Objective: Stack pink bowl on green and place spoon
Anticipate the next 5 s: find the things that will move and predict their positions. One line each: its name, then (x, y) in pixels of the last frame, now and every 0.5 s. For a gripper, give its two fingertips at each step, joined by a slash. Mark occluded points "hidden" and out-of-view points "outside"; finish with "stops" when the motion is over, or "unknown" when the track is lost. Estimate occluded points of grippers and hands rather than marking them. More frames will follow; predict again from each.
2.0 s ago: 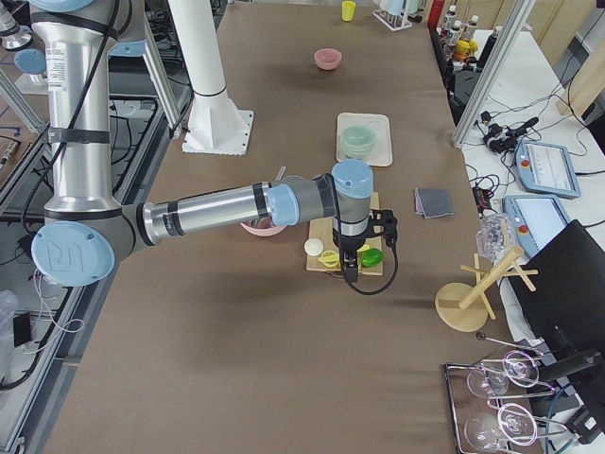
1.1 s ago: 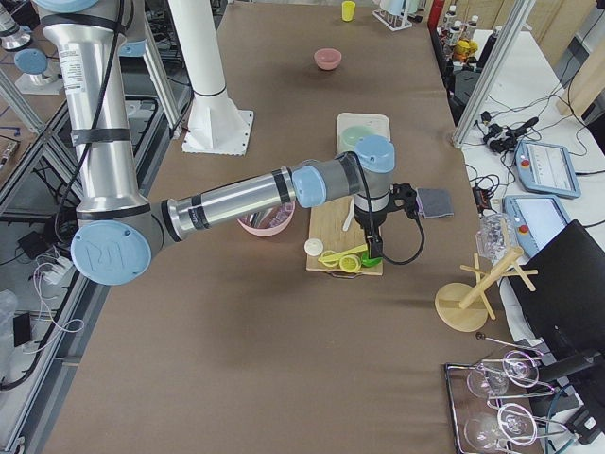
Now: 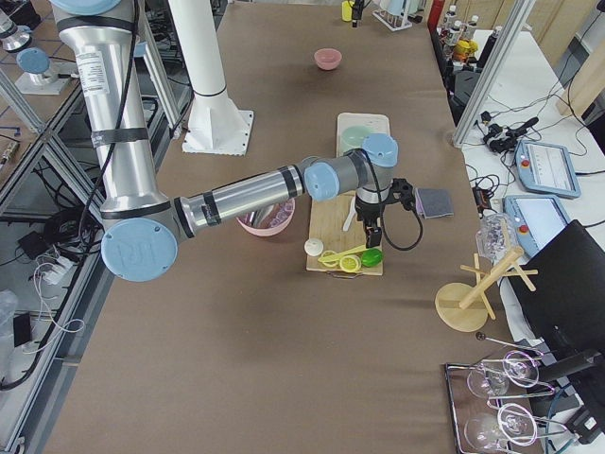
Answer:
small pink bowl: (327, 59) (327, 59) (327, 59) (327, 59) (326, 59) (327, 59) (334, 60) (340, 71) (345, 90) (350, 106) (354, 116)
robot's left gripper: (355, 20)/(351, 27) (340, 38)/(335, 45) (329, 47)/(325, 51) (327, 49)/(326, 51) (327, 50)/(326, 51) (327, 50)/(327, 51) (329, 52)/(329, 52) (344, 54)/(344, 54) (341, 75)/(341, 75) (346, 96)/(346, 97) (353, 108)/(353, 109)

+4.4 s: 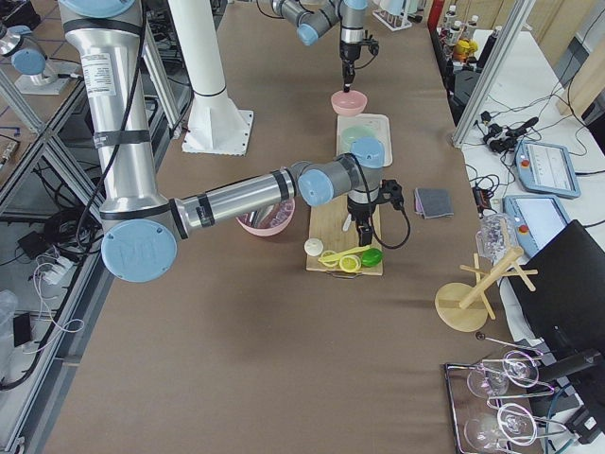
small pink bowl: (349, 103) (353, 113) (356, 123) (358, 130) (358, 132) stops
robot's left gripper: (343, 92)/(343, 93) (352, 105)/(352, 105) (353, 115)/(353, 115) (352, 119)/(352, 119) (352, 122)/(352, 123) (351, 124)/(351, 124) (350, 124)/(352, 128) (354, 106)/(356, 114) (359, 65)/(358, 69) (360, 33)/(355, 38) (354, 20)/(348, 25)
robot's right gripper: (355, 221)/(362, 245) (355, 220)/(363, 244) (355, 220)/(363, 244) (356, 220)/(363, 243) (356, 220)/(363, 244) (356, 221)/(363, 244) (356, 221)/(364, 244) (355, 219)/(363, 242) (354, 212)/(364, 232) (347, 202)/(361, 219) (345, 205)/(363, 218)

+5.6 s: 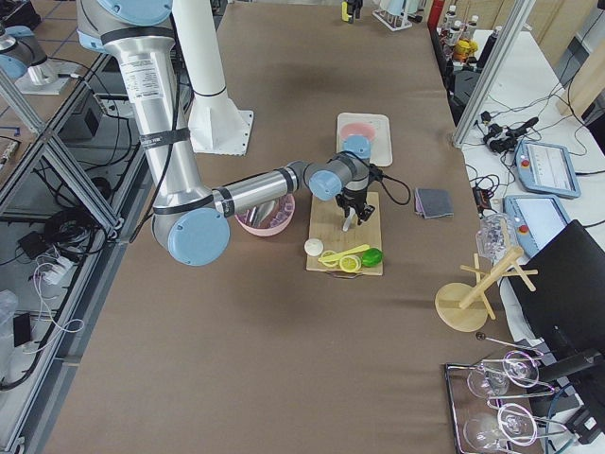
white spoon: (351, 214) (351, 215) (352, 214) (353, 214) (355, 214) (356, 213) (359, 201) (366, 172) (362, 136) (358, 130) (353, 128)
robot's right gripper: (347, 215)/(361, 223) (348, 219)/(358, 224) (348, 215)/(358, 221) (347, 214)/(357, 220) (347, 217)/(357, 223) (347, 219)/(355, 224) (352, 214)/(356, 217) (358, 179)/(361, 183) (351, 136)/(351, 140) (342, 123)/(342, 126) (338, 128)/(338, 130)

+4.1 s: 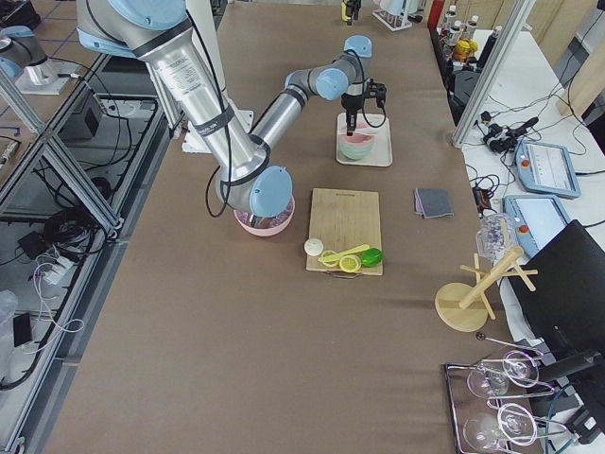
white spoon: (361, 131) (357, 129) (353, 128) (350, 131) stops
robot's left gripper: (352, 21)/(346, 26) (351, 21)/(345, 26) (351, 21)/(345, 26) (351, 22)/(345, 27) (351, 22)/(345, 27) (350, 21)/(345, 27) (344, 10)/(340, 16) outside outside stops
robot's right gripper: (349, 133)/(350, 136) (341, 124)/(340, 126) (339, 128)/(338, 130) (340, 129)/(340, 132) (344, 130)/(343, 134) (352, 124)/(351, 136) (374, 134)/(374, 148) (400, 161)/(404, 180) (399, 228)/(407, 254) (362, 296)/(366, 330) (328, 318)/(327, 355)

